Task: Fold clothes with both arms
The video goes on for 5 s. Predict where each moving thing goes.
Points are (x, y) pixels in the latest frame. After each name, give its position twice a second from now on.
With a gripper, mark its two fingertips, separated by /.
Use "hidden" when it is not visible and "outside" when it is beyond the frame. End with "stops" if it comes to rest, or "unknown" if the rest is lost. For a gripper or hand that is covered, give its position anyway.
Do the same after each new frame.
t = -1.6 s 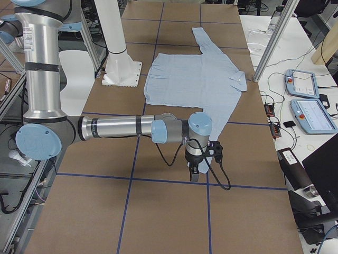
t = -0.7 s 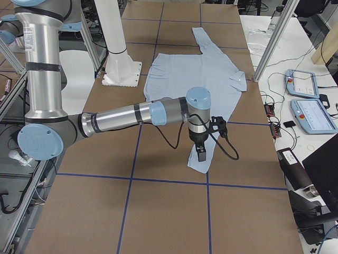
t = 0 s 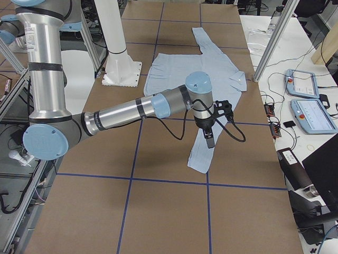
robot's right gripper: (206, 131)/(211, 147) (208, 133)/(212, 148) (214, 150)/(218, 166) (210, 159)/(213, 172) (206, 163)/(209, 174) (205, 169)/(207, 175) (205, 170)/(207, 175) (206, 170)/(207, 173) (208, 166)/(208, 167) (220, 143)/(220, 144) (227, 106)/(227, 106)

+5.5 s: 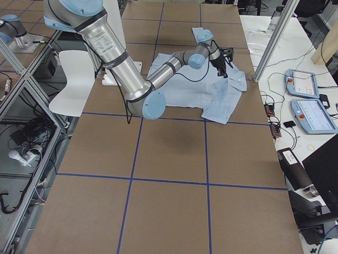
robot's left gripper: outside outside outside outside outside outside outside outside/(197, 2) (197, 5)/(194, 9) (195, 17)/(194, 21) (194, 23)/(194, 26)
robot's right gripper: (226, 76)/(226, 76) (228, 60)/(228, 60) (222, 53)/(222, 53) (216, 48)/(216, 48) (214, 42)/(214, 42) (220, 41)/(218, 47) (234, 51)/(234, 59) (239, 74)/(243, 85) (233, 84)/(239, 96) (231, 86)/(236, 98) (231, 86)/(236, 98)

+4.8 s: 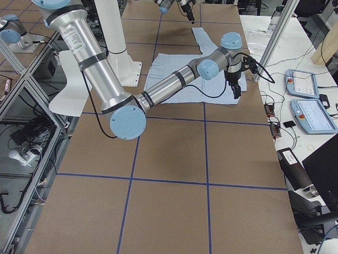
robot's left gripper: (194, 21)/(193, 24) (194, 26)/(193, 29) (193, 28)/(192, 31) (193, 29)/(193, 31) (193, 30)/(193, 30) (200, 30)/(200, 30) (213, 34)/(212, 34) (214, 43)/(214, 43) (215, 57)/(215, 57) (208, 69)/(208, 69) (204, 70)/(203, 71)
robot's right gripper: (231, 86)/(236, 98) (231, 86)/(236, 98) (230, 86)/(235, 98) (230, 85)/(235, 98) (230, 85)/(235, 98) (229, 85)/(234, 98) (228, 86)/(233, 99) (228, 87)/(232, 100) (228, 87)/(232, 100) (227, 87)/(232, 100) (224, 85)/(228, 97)

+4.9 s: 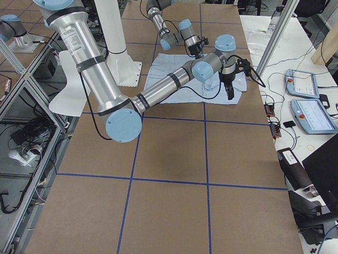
robot's left gripper: (204, 70)/(203, 72) (196, 56)/(194, 60) (184, 42)/(181, 46) (166, 47)/(165, 52) (158, 52)/(158, 56) (157, 53)/(157, 56) (157, 54)/(157, 57) (158, 56)/(158, 57) (160, 55)/(160, 56) stops
robot's right gripper: (225, 85)/(229, 98) (209, 75)/(209, 87) (177, 73)/(175, 84) (163, 76)/(161, 87) stops

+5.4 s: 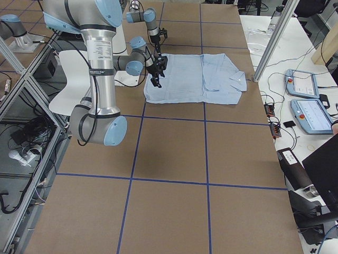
light blue shirt: (194, 79) (194, 79) (194, 79) (194, 79) (194, 79) (194, 79) (194, 79) (190, 77) (184, 73) (187, 74) (192, 76)
robot's left gripper: (161, 56)/(161, 57) (161, 57)/(161, 57) (161, 57)/(161, 57) (161, 57)/(161, 57) (161, 57)/(161, 57) (161, 57)/(161, 57) (161, 58)/(161, 58) (160, 55)/(160, 55) (153, 38)/(153, 38) (153, 29)/(153, 29) (178, 33)/(178, 33)
robot's right gripper: (163, 77)/(161, 87) (163, 78)/(161, 89) (162, 83)/(160, 94) (159, 92)/(157, 100) (154, 96)/(153, 102) (151, 98)/(150, 103) (150, 101)/(150, 101) (150, 97)/(150, 97) (142, 78)/(142, 78) (143, 70)/(143, 70) (165, 66)/(165, 66)

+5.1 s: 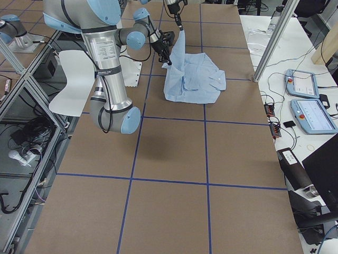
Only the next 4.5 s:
robot's left gripper: (181, 32)/(181, 32) (198, 31)/(198, 31) (208, 46)/(208, 46) (210, 48)/(210, 48) (209, 51)/(209, 51) (209, 51)/(209, 51) (210, 48)/(210, 49) (204, 43)/(202, 47) (187, 47)/(185, 51) (180, 53)/(179, 56)
robot's right gripper: (169, 65)/(169, 65) (194, 68)/(194, 68) (207, 85)/(207, 85) (213, 94)/(213, 94) (215, 98)/(215, 98) (215, 98)/(215, 98) (215, 96)/(215, 99) (214, 89)/(214, 98) stops

